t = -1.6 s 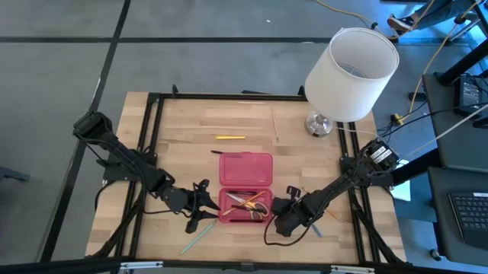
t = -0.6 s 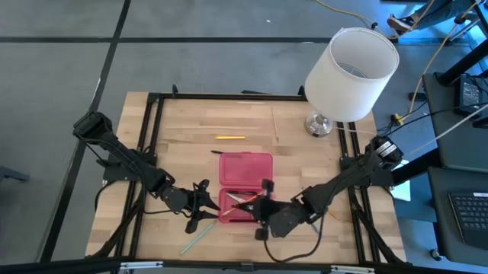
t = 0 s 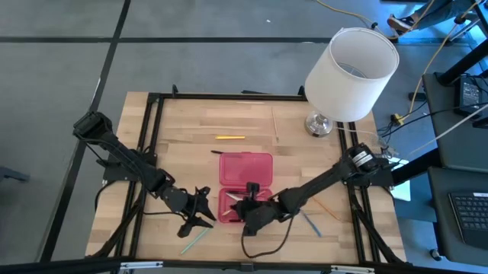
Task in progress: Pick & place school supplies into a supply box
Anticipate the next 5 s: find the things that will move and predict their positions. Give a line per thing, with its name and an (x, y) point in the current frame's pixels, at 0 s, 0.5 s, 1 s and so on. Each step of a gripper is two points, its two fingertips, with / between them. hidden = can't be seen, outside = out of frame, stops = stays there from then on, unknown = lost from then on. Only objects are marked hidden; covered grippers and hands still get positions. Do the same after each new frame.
robot's right gripper: (235, 209)/(235, 206) (237, 216)/(237, 213) (236, 218)/(237, 212) (251, 230)/(251, 222) (282, 219)/(283, 212) (280, 236)/(277, 229) (283, 232)/(280, 224) stops

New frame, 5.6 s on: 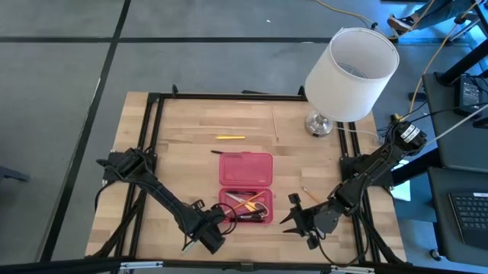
mint green pen: (198, 237) (196, 239) hidden hidden hidden hidden (244, 209) stops
robot's left gripper: (210, 222)/(213, 227) (208, 226)/(209, 226) (207, 226)/(207, 226) (207, 224)/(207, 225) (236, 219)/(236, 219) (265, 217)/(265, 217) (261, 202)/(261, 202) (259, 203)/(259, 204) (258, 204)/(258, 205) (258, 203)/(259, 206) (253, 212)/(253, 218)

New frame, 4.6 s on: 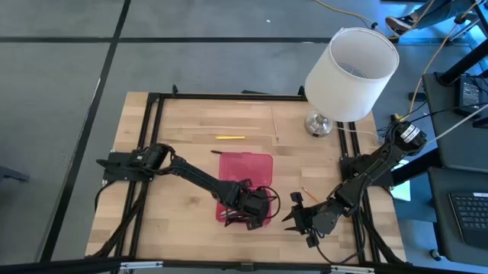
blue pen: hidden hidden (309, 221) (309, 221) (309, 221) (309, 221) (309, 221) (308, 221) (307, 222) (293, 219) (270, 212)
robot's left gripper: (258, 203)/(259, 207) (251, 219)/(249, 225) (242, 229)/(241, 235) (235, 233)/(232, 239) (233, 225)/(230, 232) stops
robot's right gripper: (285, 230)/(283, 222) (287, 233)/(285, 226) (293, 223)/(295, 217) (309, 234)/(312, 228) (318, 232)/(322, 227) (316, 232)/(320, 227) (315, 231)/(319, 226) (315, 231)/(319, 226) (316, 229)/(318, 228) (305, 228)/(306, 226) (271, 217)/(272, 215)

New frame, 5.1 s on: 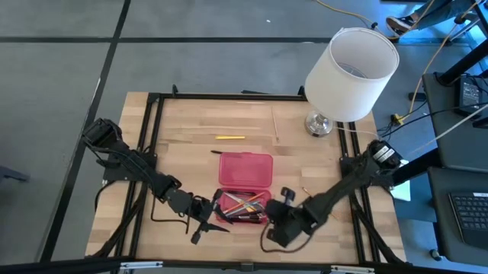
blue pen: (265, 211) (250, 214) stops
robot's right gripper: (267, 214)/(268, 212) (258, 214)/(258, 212) (258, 216)/(259, 213) (258, 217)/(259, 213) (287, 207)/(289, 202) (302, 208)/(305, 202) (308, 193)/(312, 189) (303, 192)/(309, 186) stops

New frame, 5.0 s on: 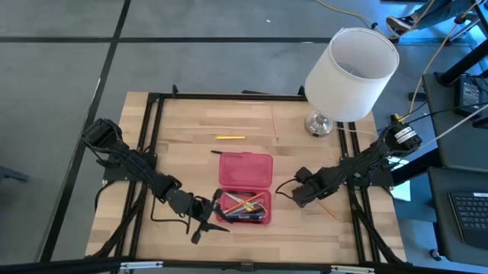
orange pencil: (321, 203) (321, 203) (319, 203) (316, 207) (317, 209) (316, 211) (313, 214) (309, 217) stops
robot's right gripper: (303, 190)/(309, 185) (304, 191)/(306, 189) (304, 191)/(305, 190) (298, 194)/(299, 193) (300, 196)/(300, 195) (300, 204)/(300, 203) (286, 204)/(286, 203) (282, 211)/(283, 208) (282, 207)/(283, 201) (286, 211)/(287, 207) (287, 210)/(288, 206)

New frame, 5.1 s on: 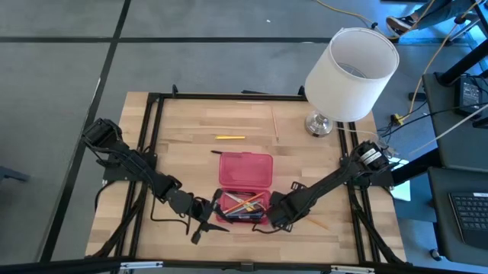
orange pencil: (307, 218) (307, 218) (306, 217) (307, 217) (307, 217) (305, 216) (279, 209) hidden hidden hidden hidden
robot's right gripper: (288, 210)/(290, 206) (286, 209)/(288, 205) (288, 210)/(289, 208) (288, 208)/(288, 207) (288, 207)/(289, 207) (287, 209)/(287, 209) (264, 208)/(264, 207) (242, 202)/(242, 201) (238, 206)/(238, 205) (232, 207)/(232, 207) (251, 205)/(251, 205)

